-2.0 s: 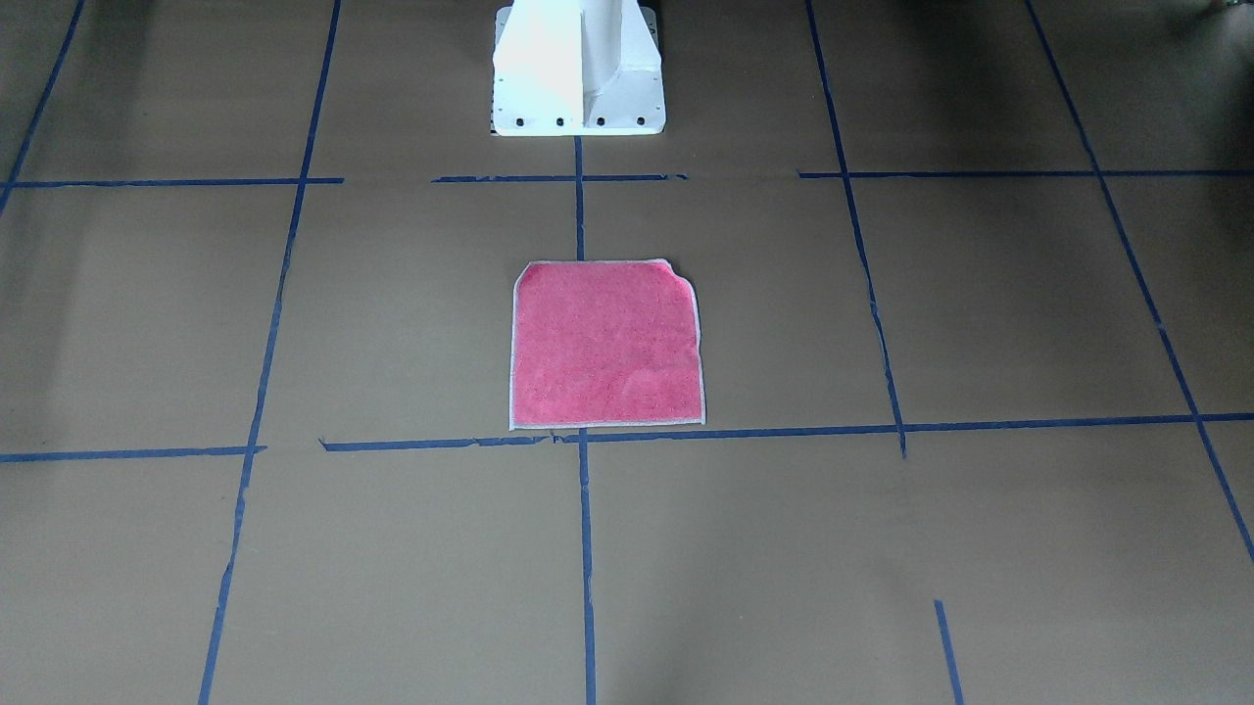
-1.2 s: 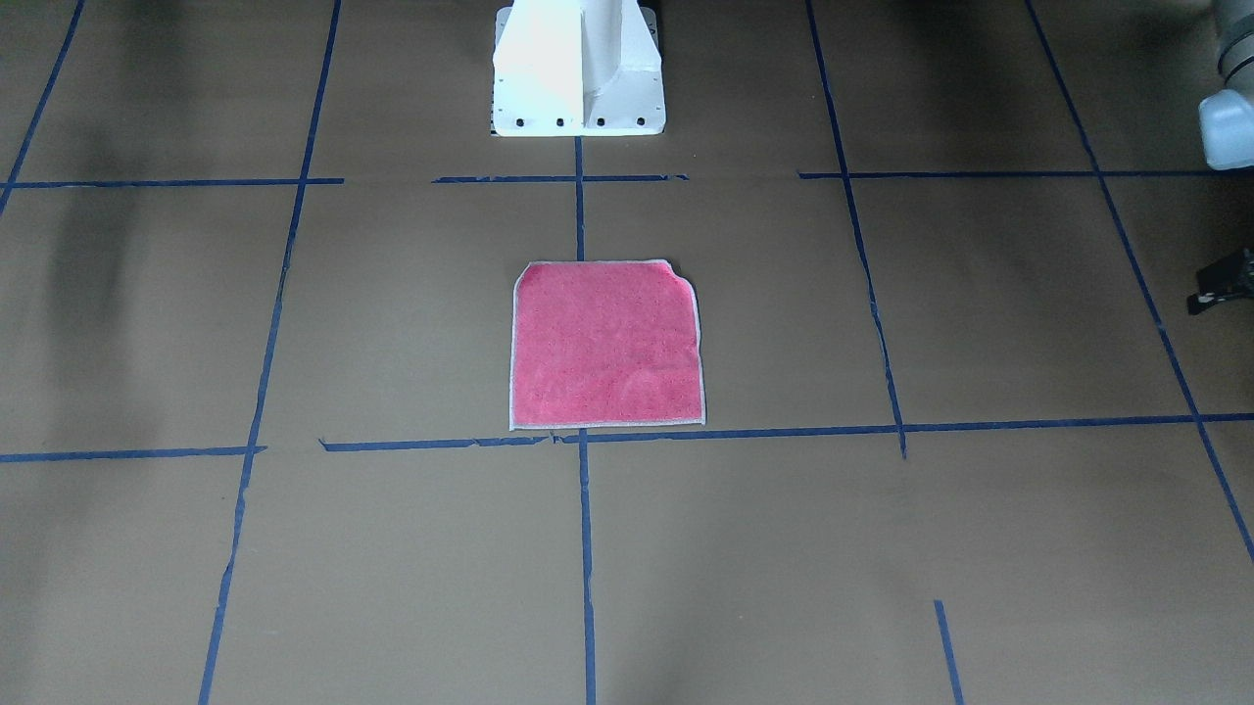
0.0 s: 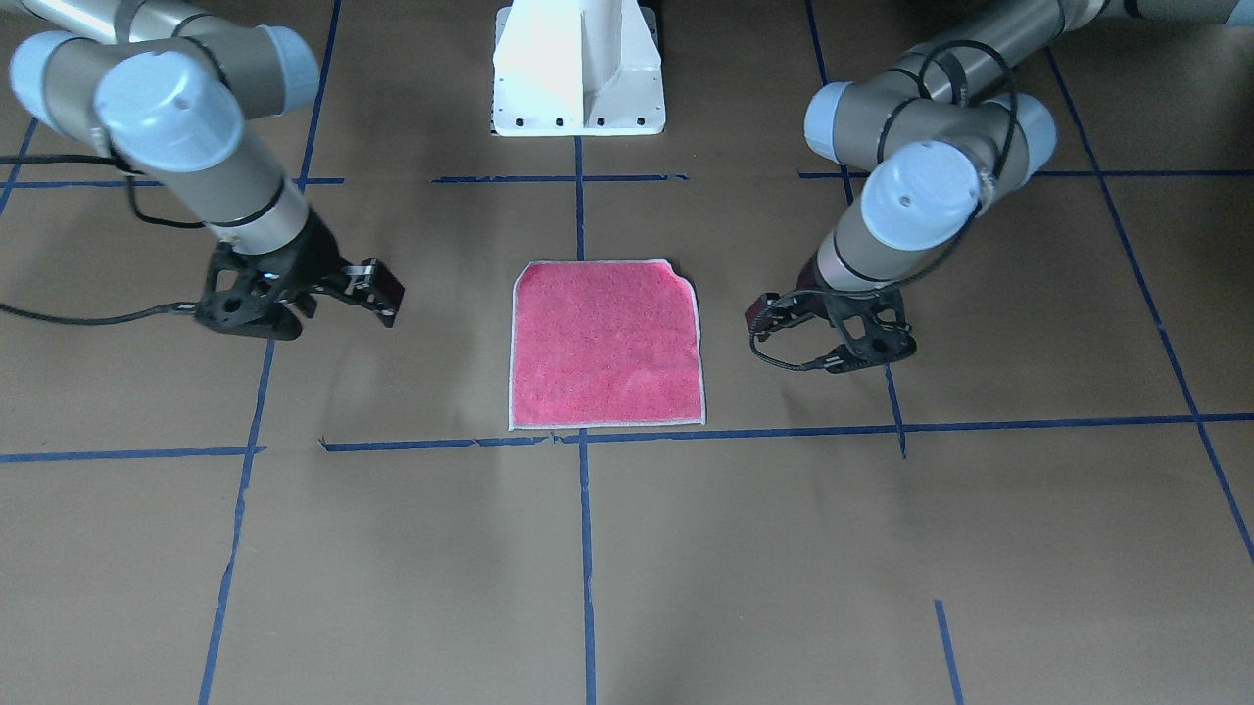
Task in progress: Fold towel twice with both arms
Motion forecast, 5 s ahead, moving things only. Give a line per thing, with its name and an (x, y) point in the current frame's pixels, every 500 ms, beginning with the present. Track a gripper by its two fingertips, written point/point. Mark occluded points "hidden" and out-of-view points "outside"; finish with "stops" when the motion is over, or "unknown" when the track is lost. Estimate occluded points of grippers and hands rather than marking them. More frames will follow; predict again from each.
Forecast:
robot's left gripper: (828, 323)/(762, 335) (743, 268)/(687, 295) (701, 242)/(653, 276) (697, 242)/(652, 278) (700, 247)/(654, 283) (699, 248)/(654, 284) (698, 254)/(651, 288) (696, 258)/(649, 288) (686, 263)/(654, 284) (675, 271)/(664, 279) (669, 273)/(668, 274)
robot's right gripper: (389, 320)/(316, 313) (481, 291)/(418, 271) (530, 268)/(471, 246) (536, 268)/(478, 245) (534, 283)/(477, 260) (556, 295)/(499, 271) stops

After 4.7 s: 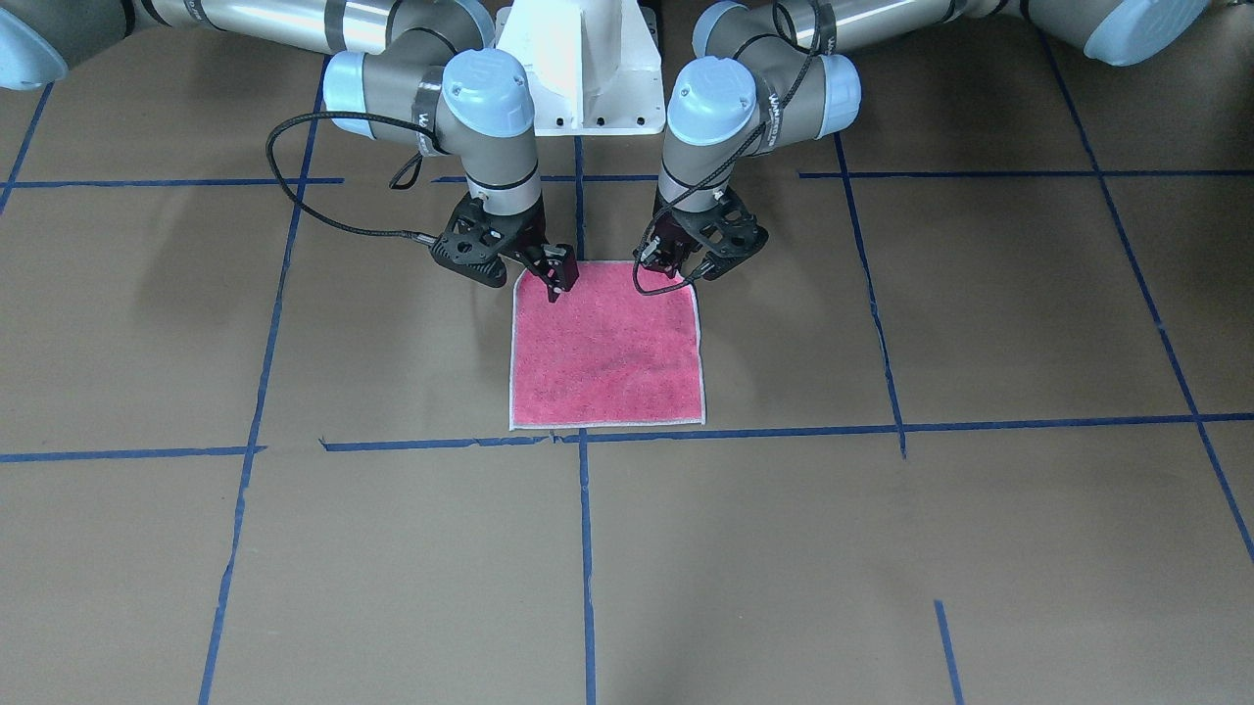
pink and grey towel: (605, 343) (605, 343) (605, 343) (605, 343) (605, 343) (605, 343) (605, 341) (604, 331) (604, 322) (601, 310) (600, 300)
robot's left gripper: (672, 273)/(667, 276) (669, 273)/(668, 274) (669, 273)/(668, 274) (670, 274)/(669, 275) (671, 274)/(670, 275) (670, 274)/(669, 275) (671, 275)/(670, 275) (668, 270)/(667, 271) (671, 248)/(670, 249) (678, 229)/(677, 229) (674, 227)/(673, 228)
robot's right gripper: (554, 298)/(497, 273) (551, 297)/(495, 273) (554, 292)/(500, 267) (555, 288)/(502, 263) (557, 284)/(512, 264) (550, 282)/(519, 268) (535, 272)/(534, 272) (534, 269)/(533, 269) (532, 249)/(531, 248) (527, 222)/(527, 222) (521, 226)/(520, 226)

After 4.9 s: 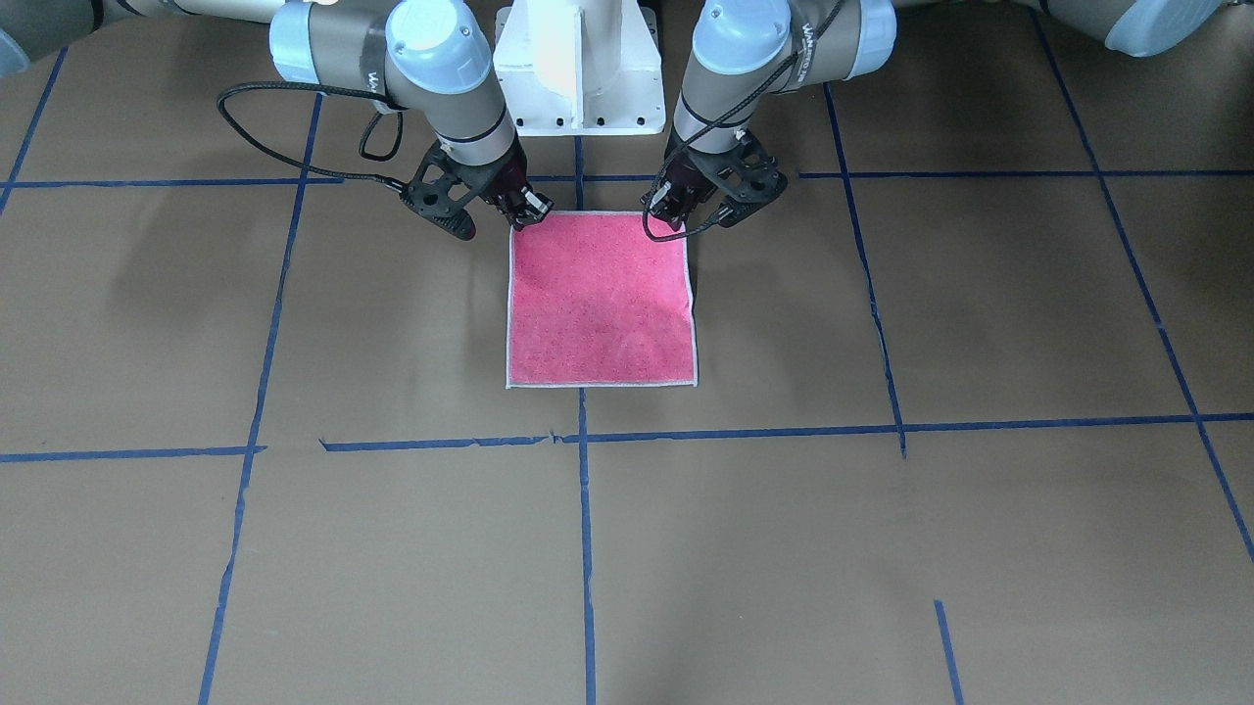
pink and grey towel: (600, 300) (600, 303) (600, 306) (600, 314) (602, 323) (602, 331) (602, 338) stops
robot's left gripper: (674, 227)/(673, 227) (675, 230)/(674, 231) (679, 240)/(678, 241) (668, 262)/(667, 263) (667, 279)/(666, 280) (665, 293)/(664, 293) (671, 308)/(670, 308) (674, 316)/(673, 317) (674, 328)/(674, 329) (681, 344)/(680, 345) (681, 351)/(678, 355)
robot's right gripper: (522, 225)/(521, 225) (517, 234)/(517, 234) (515, 238)/(515, 237) (518, 248)/(518, 248) (528, 272)/(527, 272) (517, 290)/(516, 289) (508, 301)/(508, 300) (519, 307)/(519, 307) (516, 320)/(516, 320) (514, 330)/(514, 330) (521, 346)/(513, 340)

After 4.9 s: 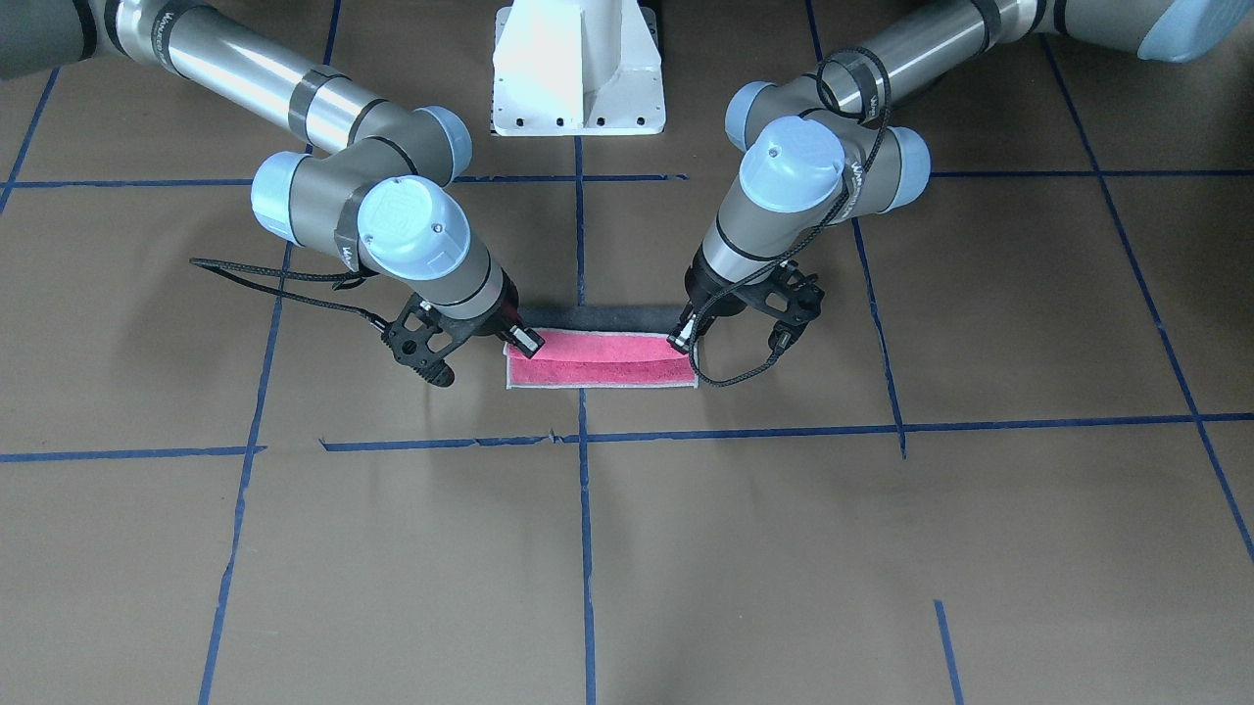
robot's left gripper: (681, 349)/(679, 352) (696, 359)/(676, 382) (729, 359)/(683, 392) (778, 349)/(717, 359) (762, 337)/(697, 333) (742, 330)/(680, 327) (733, 331)/(671, 328) (721, 331)/(672, 328) (710, 319)/(670, 316) (703, 318)/(672, 316) (695, 318)/(670, 317)
robot's right gripper: (520, 341)/(515, 337) (516, 390)/(476, 360) (465, 432)/(410, 392) (371, 392)/(309, 367) (293, 356)/(223, 344) (177, 342)/(96, 343) (21, 365)/outside outside stops

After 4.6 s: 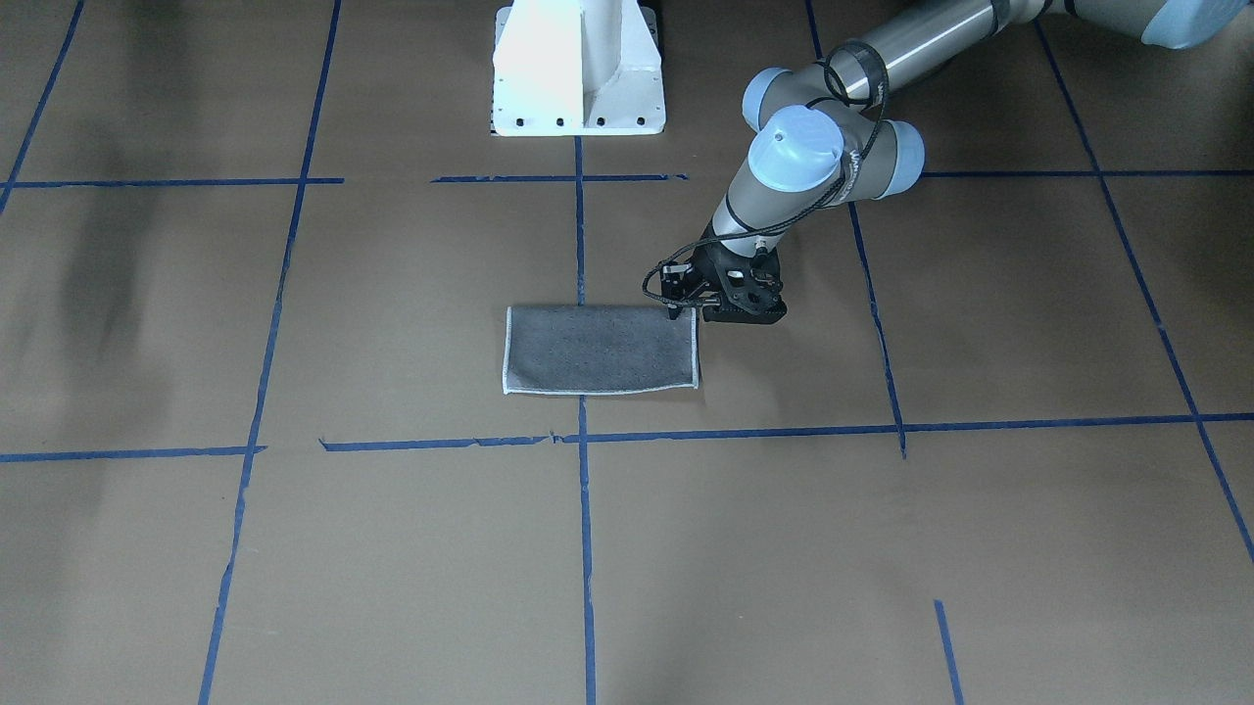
pink and grey towel: (602, 349) (599, 350) (597, 351) (592, 352) (580, 352) (568, 352) (556, 353) (547, 357) (537, 361) stops
robot's left gripper: (703, 318)/(671, 316) (694, 318)/(670, 318) (684, 319)/(674, 319) (661, 315)/(660, 315) (632, 316)/(631, 316) (577, 331)/(576, 331) (530, 328)/(529, 328) (490, 329)/(490, 329) (494, 342)/(470, 330) (599, 354)/(536, 323) (766, 368)/(692, 335)

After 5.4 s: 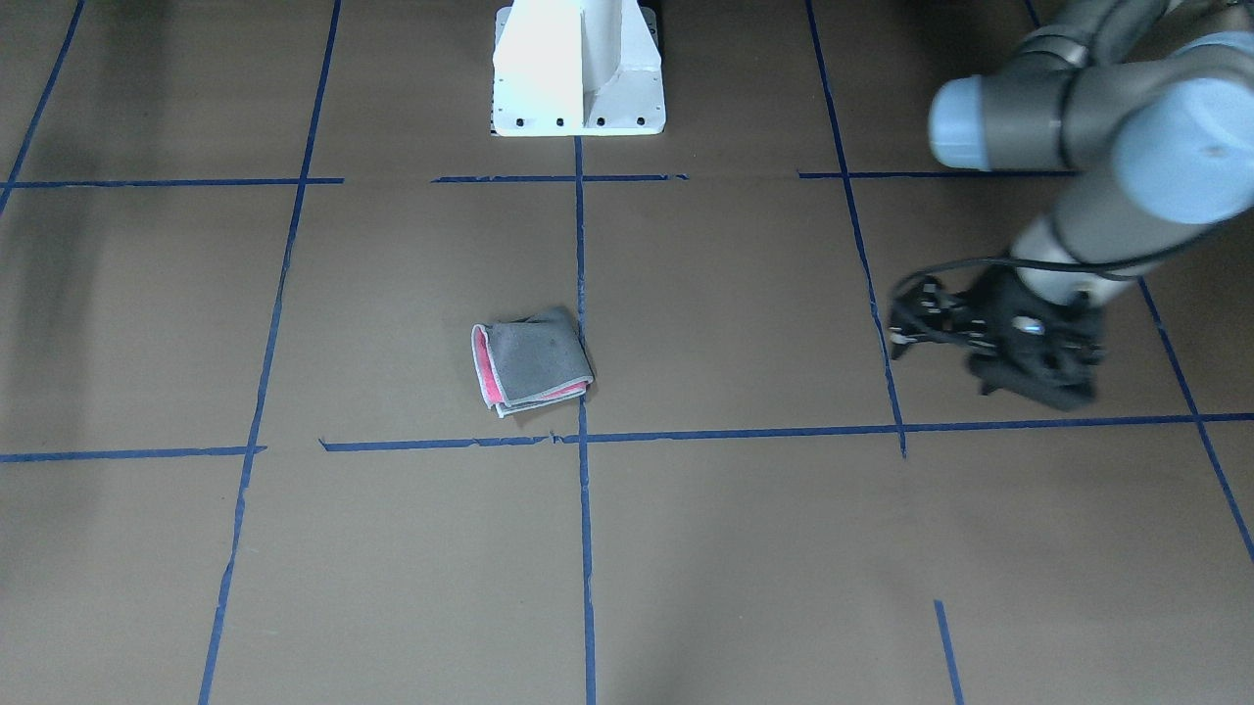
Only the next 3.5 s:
robot's left gripper: (987, 389)/(906, 356) (1243, 388)/(1159, 356) outside outside outside outside outside outside

